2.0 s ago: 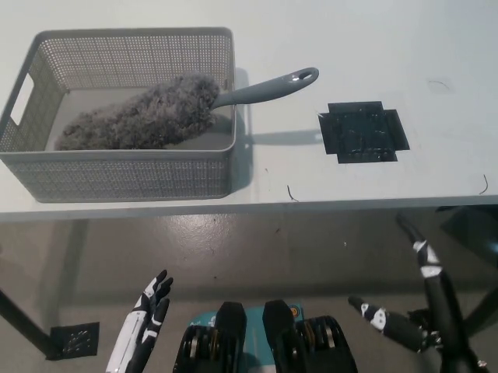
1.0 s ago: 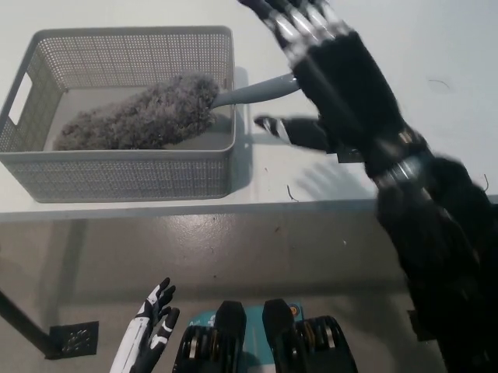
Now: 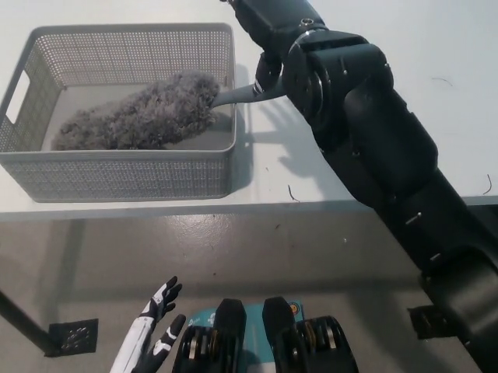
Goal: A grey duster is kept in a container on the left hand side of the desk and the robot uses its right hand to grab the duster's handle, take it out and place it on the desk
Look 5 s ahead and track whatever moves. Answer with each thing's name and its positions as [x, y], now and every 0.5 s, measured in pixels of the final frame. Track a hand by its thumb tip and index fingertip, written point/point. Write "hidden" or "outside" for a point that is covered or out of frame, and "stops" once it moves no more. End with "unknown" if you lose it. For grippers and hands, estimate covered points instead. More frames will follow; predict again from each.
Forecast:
grey fluffy duster: [175, 110] [175, 110] [175, 110] [173, 112] [175, 111] [178, 110] [174, 111] [168, 105] [162, 91] [176, 62] [179, 64]
left hand: [183, 316]/[175, 277] [187, 317]/[178, 278] [188, 319]/[181, 279] [197, 323]/[192, 282] [202, 324]/[200, 282] [205, 326]/[204, 283] [206, 329]/[204, 284] [205, 330]/[203, 288] stops
right hand: [256, 93]/[222, 0] [263, 104]/[231, 12] [282, 131]/[261, 55] [267, 114]/[248, 41] [222, 93]/[199, 19] [226, 124]/[223, 60] [250, 103]/[254, 52] [254, 113]/[261, 68] [249, 122]/[256, 81] [271, 140]/[269, 109] [280, 110]/[278, 77]

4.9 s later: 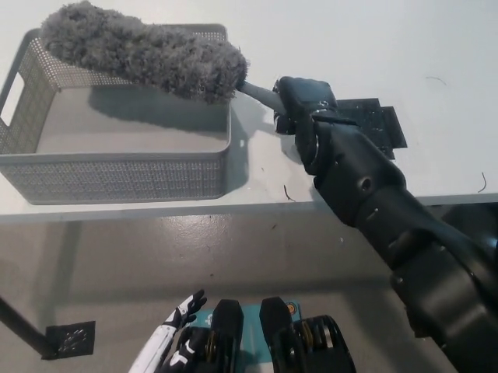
grey fluffy duster: [179, 64] hidden hidden [402, 3] [419, 40] [425, 76] [419, 54] [366, 150] stops
left hand: [202, 333]/[202, 291] [204, 333]/[202, 293] [203, 339]/[200, 299] [188, 353]/[185, 312] [177, 361]/[174, 319] [178, 354]/[174, 312] [184, 340]/[178, 300] [186, 340]/[179, 301] [185, 343]/[179, 304] [184, 345]/[181, 307] [181, 343]/[183, 308]
right hand: [278, 127]/[275, 89] [289, 46]/[287, 26] outside [437, 97]/[426, 75] [462, 131]/[454, 108] [491, 154]/[485, 131] outside outside outside [406, 337]/[476, 227] [375, 357]/[424, 272]

